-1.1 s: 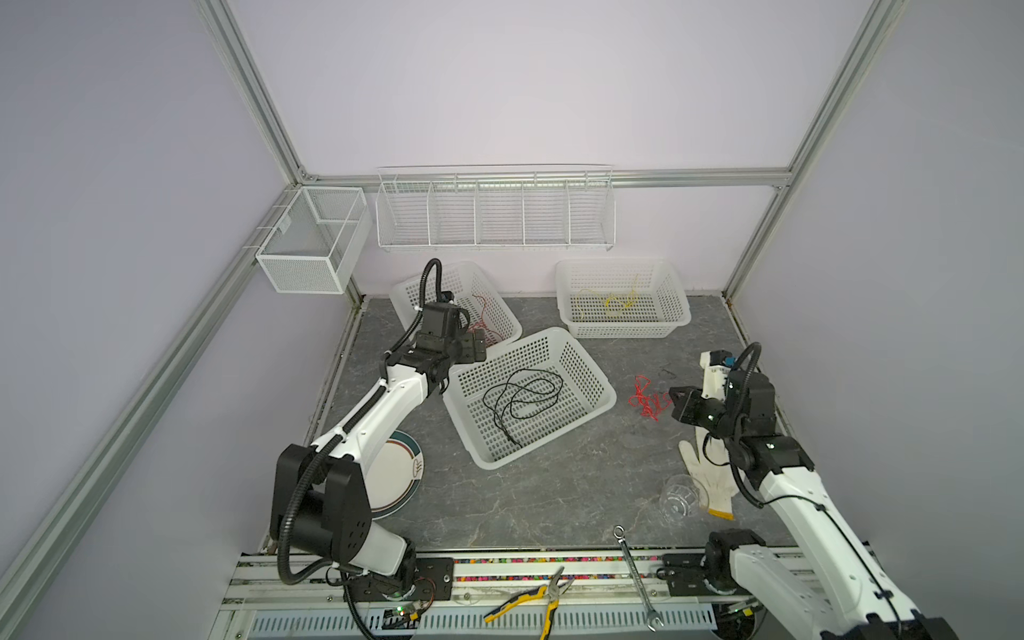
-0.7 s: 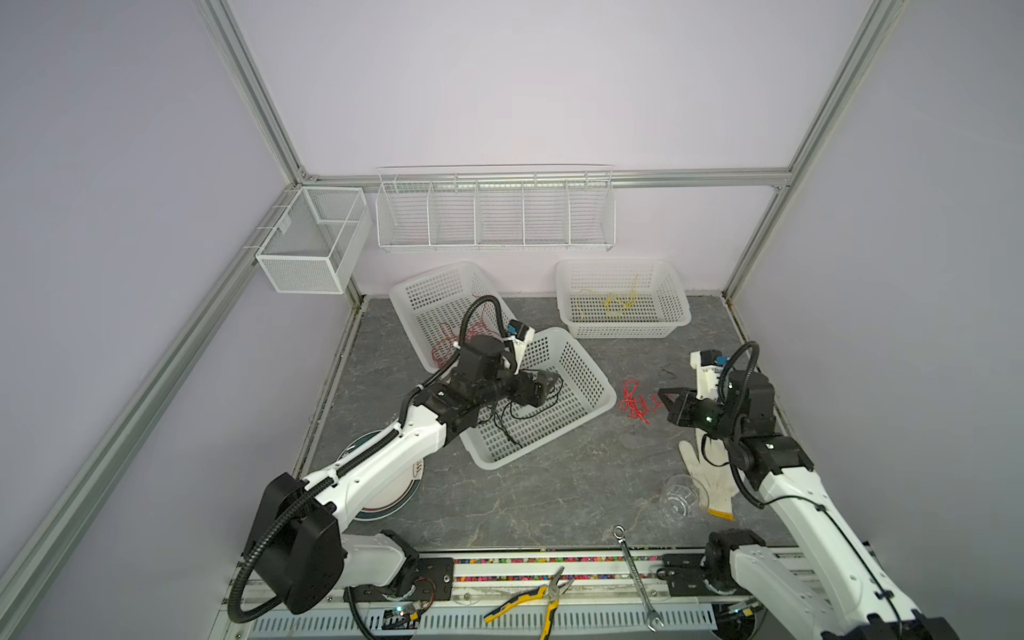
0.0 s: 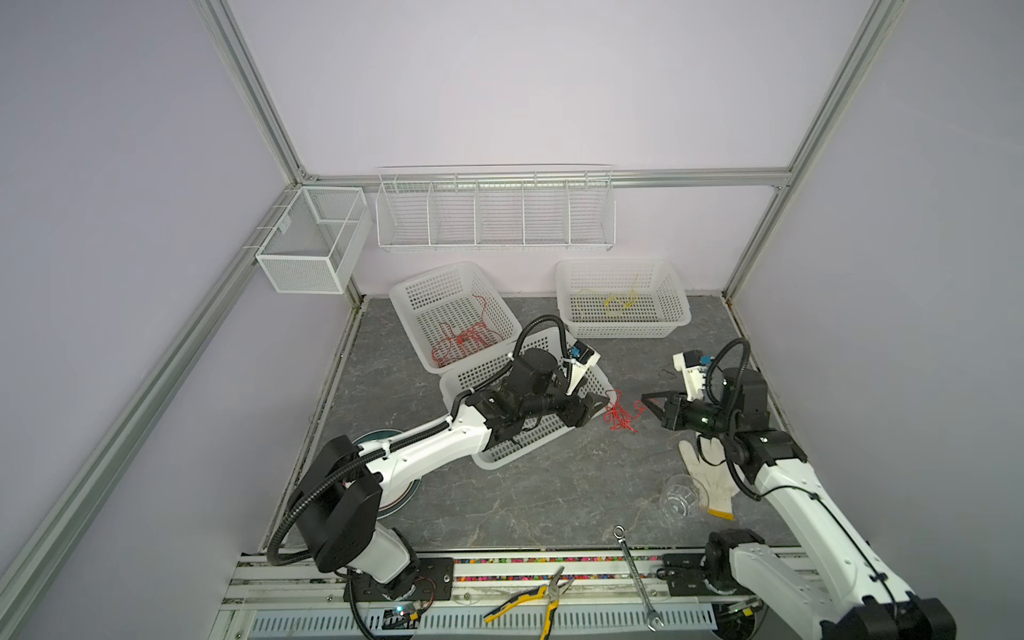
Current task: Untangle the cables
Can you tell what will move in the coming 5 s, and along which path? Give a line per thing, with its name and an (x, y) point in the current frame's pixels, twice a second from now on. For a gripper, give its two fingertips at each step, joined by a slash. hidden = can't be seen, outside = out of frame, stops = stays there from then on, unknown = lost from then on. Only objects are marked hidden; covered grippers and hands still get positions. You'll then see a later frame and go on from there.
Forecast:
red cable: (622, 416) (622, 420) (626, 416) (624, 403) (601, 383) (544, 339) (491, 324) (481, 333) (475, 335) (465, 337) (461, 339)
left gripper: (608, 398)/(600, 413) (614, 396)/(606, 409) (608, 396)/(602, 405) (600, 387)/(597, 395) (576, 372)/(573, 380) (524, 338)/(522, 346) (479, 315)/(480, 324) (471, 304)/(474, 317) (466, 321)/(469, 340) (453, 359)/(459, 374) (437, 371)/(448, 380)
right gripper: (642, 397)/(656, 418) (640, 398)/(656, 418) (658, 398)/(666, 418) (681, 400)/(680, 417) (669, 395)/(674, 417) (665, 394)/(670, 419) (661, 394)/(665, 420) (657, 395)/(660, 419) (662, 394)/(662, 416) (682, 393)/(676, 413) (684, 396)/(678, 416)

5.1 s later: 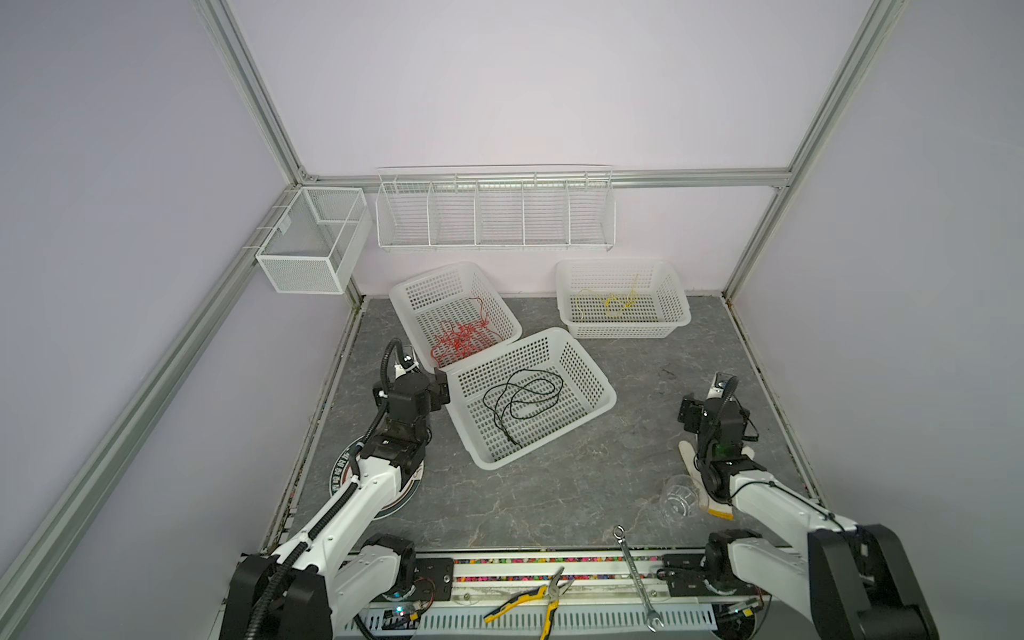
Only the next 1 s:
left gripper: (435, 373)/(446, 381) (426, 384)/(438, 388) (416, 386)/(430, 384)
right gripper: (685, 397)/(678, 416) (678, 388)/(673, 407) (668, 384)/(665, 403)

